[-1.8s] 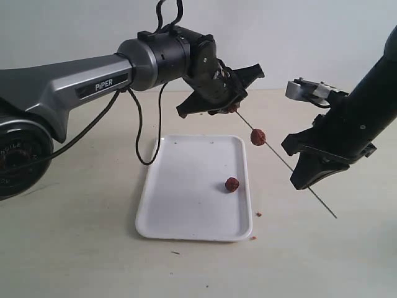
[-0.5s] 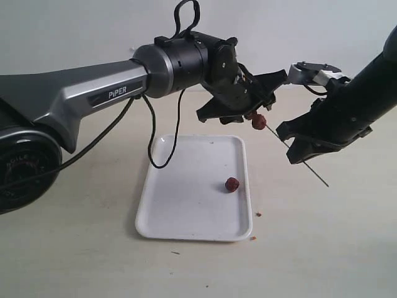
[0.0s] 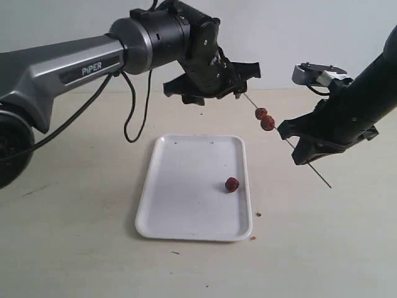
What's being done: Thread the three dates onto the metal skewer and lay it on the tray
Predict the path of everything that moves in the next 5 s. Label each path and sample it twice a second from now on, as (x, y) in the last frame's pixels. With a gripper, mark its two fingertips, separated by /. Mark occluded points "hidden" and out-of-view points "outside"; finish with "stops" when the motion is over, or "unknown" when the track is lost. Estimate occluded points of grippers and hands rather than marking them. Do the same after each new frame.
thin metal skewer: (287, 140) (304, 143) (323, 142) (338, 134) (332, 127) (332, 125) stops
dark red date: (267, 123) (282, 124) (301, 124) (320, 118) (315, 110) (315, 108) stops
dark red date: (261, 114) (275, 116) (294, 115) (314, 109) (308, 101) (309, 99) stops
robot's left gripper: (206, 102)/(240, 96) (209, 138)/(246, 144) (229, 142)/(237, 177) (230, 152)/(219, 184) (249, 169)/(230, 198) (252, 164)/(233, 193) (249, 167)/(231, 196) (243, 181)/(229, 203) (239, 184)/(230, 200) (237, 186)/(230, 200) (239, 168)/(236, 184)
robot's right gripper: (295, 160)/(296, 160) (317, 159)/(318, 159) (323, 164)/(325, 164) (344, 154)/(346, 154) (338, 148)/(340, 148) stops

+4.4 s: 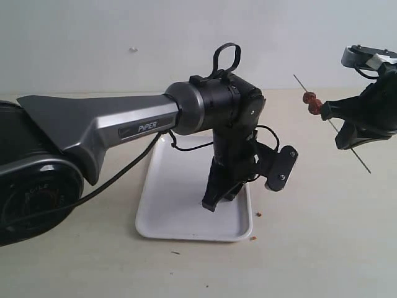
thin metal skewer: (332, 124) (334, 124) (335, 123) (333, 132) (306, 148) (288, 159) (281, 155) (278, 154) (280, 154) (284, 154) (281, 147)
dark red date: (315, 107) (316, 106) (318, 105) (313, 112) (281, 127) (258, 139) (251, 135) (247, 134) (249, 134) (254, 135) (253, 129)
dark red date: (309, 98) (310, 97) (311, 96) (305, 102) (270, 117) (246, 129) (239, 125) (235, 124) (236, 124) (242, 125) (241, 119)
dark red date: hidden hidden hidden (225, 139) (222, 103) (208, 94) (209, 94) (209, 94) (209, 94) (205, 92) (213, 94)
robot's left gripper: (238, 186)/(230, 200) (238, 172)/(235, 187) (241, 162)/(247, 177) (211, 139)/(227, 145) (216, 104)/(232, 97) (204, 97)/(219, 90) (205, 97)/(220, 90) (205, 97)/(220, 90) (205, 97)/(220, 90) (202, 96)/(217, 89) (206, 96)/(221, 88)
robot's right gripper: (338, 145)/(339, 145) (338, 147)/(339, 147) (337, 145)/(338, 145) (343, 154)/(345, 154) (319, 168)/(320, 168) (299, 183)/(301, 183) (290, 179)/(291, 178) (290, 176)/(291, 176) (293, 177)/(294, 176) (298, 178)/(299, 178) (297, 175)/(298, 175)

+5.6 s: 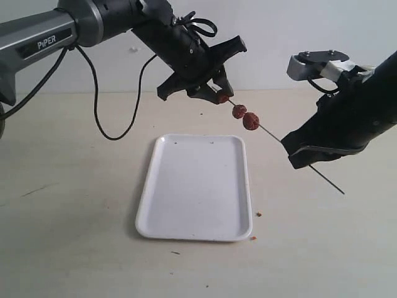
thin metal skewer: (277, 139) (278, 135) (279, 130) (279, 126) (279, 123) (278, 123) (271, 123) (239, 139) (208, 163) (200, 176) (196, 184)
dark red date: (251, 121) (252, 120) (254, 118) (255, 115) (256, 111) (257, 112) (252, 111) (227, 123) (202, 145) (198, 160) (195, 165)
dark red date: (239, 112) (243, 112) (246, 112) (247, 109) (248, 106) (249, 106) (246, 105) (223, 118) (201, 140) (197, 153) (194, 158)
dark red date: (223, 96) (231, 101) (238, 105) (239, 102) (240, 98) (241, 99) (239, 97) (219, 113) (200, 136) (196, 147) (194, 149)
robot's left gripper: (220, 101)/(235, 93) (242, 106)/(258, 97) (235, 111)/(271, 92) (232, 107)/(268, 90) (224, 106)/(260, 91) (229, 72)/(245, 70) (216, 73)/(217, 73) (163, 90)/(164, 91) (99, 51)/(100, 52) (87, 60)/(88, 60) (89, 57)/(90, 57)
robot's right gripper: (292, 163)/(292, 162) (290, 150)/(291, 149) (289, 148)/(290, 148) (289, 143)/(290, 143) (289, 140)/(290, 140) (286, 142)/(287, 141) (278, 140)/(279, 140) (230, 156)/(231, 156) (200, 184)/(201, 184) (197, 198)/(202, 200) (186, 195)/(213, 205)

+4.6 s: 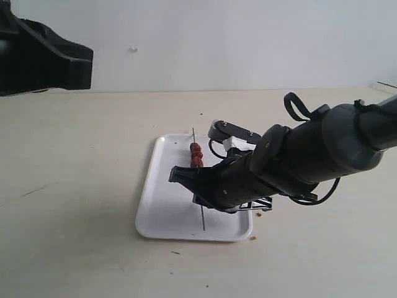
robot's left gripper: (88, 58)/(89, 58) (88, 57)/(88, 57) (31, 18)/(32, 18) (7, 93)/(7, 94) (27, 211)/(28, 211) (27, 214)/(28, 214) (27, 214)/(28, 214) (28, 215)/(28, 215) (28, 215)/(28, 215) outside outside
robot's right gripper: (193, 198)/(206, 203) (186, 196)/(213, 205) (182, 186)/(210, 192) (242, 127)/(244, 127) (368, 121)/(369, 121) outside outside outside outside stops

